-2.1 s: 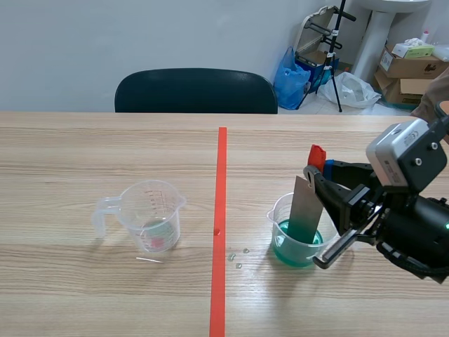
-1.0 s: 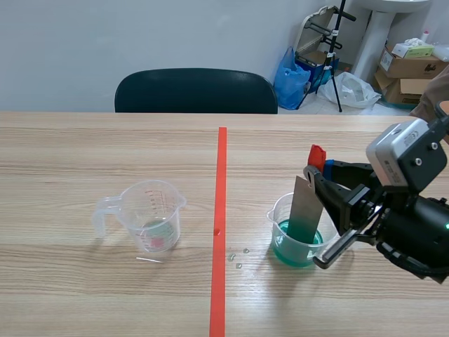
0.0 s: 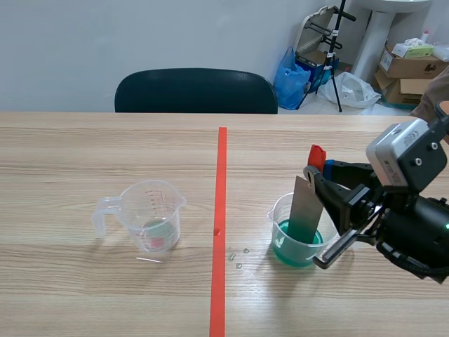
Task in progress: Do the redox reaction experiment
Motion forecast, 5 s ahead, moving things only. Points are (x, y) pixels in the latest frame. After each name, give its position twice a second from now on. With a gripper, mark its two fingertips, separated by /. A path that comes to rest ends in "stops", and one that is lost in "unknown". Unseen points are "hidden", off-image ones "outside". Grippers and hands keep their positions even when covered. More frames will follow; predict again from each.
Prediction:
metal plate with red handle: (307, 201) (307, 201) (307, 201) (307, 201) (307, 201) (314, 181) (323, 155) (331, 128) (338, 132) stops
robot's right gripper: (316, 169)/(317, 168) (316, 169)/(317, 168) (316, 169)/(317, 168) (316, 169)/(317, 168) (316, 169)/(317, 168) (332, 144)/(333, 143) (342, 106)/(343, 105) (349, 82)/(350, 80) (355, 81)/(357, 80) stops

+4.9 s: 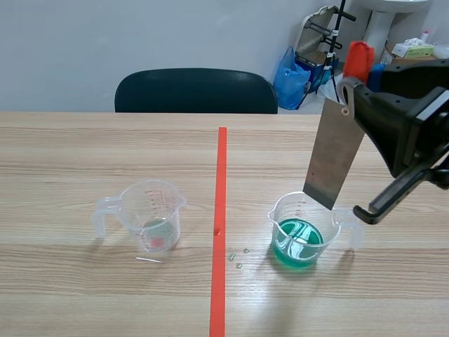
robot's left gripper: outside outside outside outside outside outside outside outside outside (148, 199)/(148, 199) (260, 179)/(260, 179)

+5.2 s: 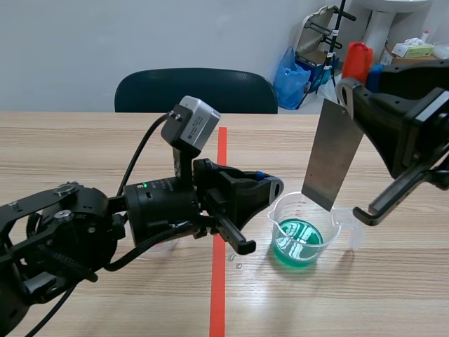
robot's left gripper: (278, 181)/(278, 181) (284, 171)/(284, 171) (284, 171)/(284, 171) (171, 179)/(171, 179) outside outside outside outside outside outside outside

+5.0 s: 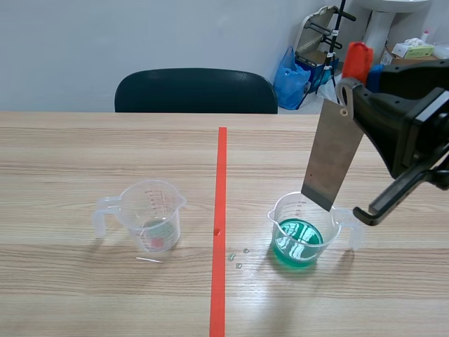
metal plate with red handle: (337, 132) (337, 132) (337, 132) (337, 132) (336, 132) (336, 131) (334, 136) (324, 157) (311, 187) (308, 204) (309, 206)
robot's right gripper: (354, 82)/(355, 81) (354, 82)/(355, 81) (354, 82)/(355, 81) (354, 82)/(355, 81) (354, 82)/(355, 81) (354, 80)/(356, 79) (354, 80)/(356, 79) (342, 113)/(343, 112) (323, 150)/(325, 149) (319, 176)/(320, 175) (322, 174)/(323, 173)

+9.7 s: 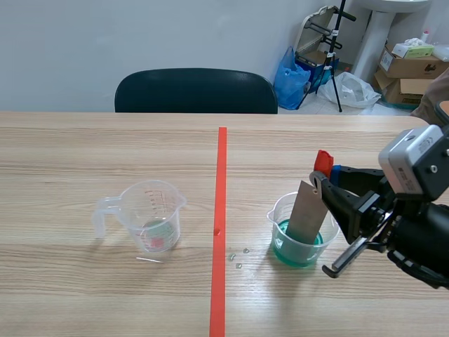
metal plate with red handle: (309, 206) (309, 206) (309, 206) (315, 199) (320, 180) (319, 159) (328, 136) (338, 123) (343, 118) stops
robot's right gripper: (322, 174)/(323, 173) (322, 174)/(323, 173) (322, 174)/(323, 173) (330, 163)/(331, 162) (336, 140)/(338, 138) (334, 117)/(335, 116) (347, 86)/(348, 85) (362, 66)/(363, 64) stops

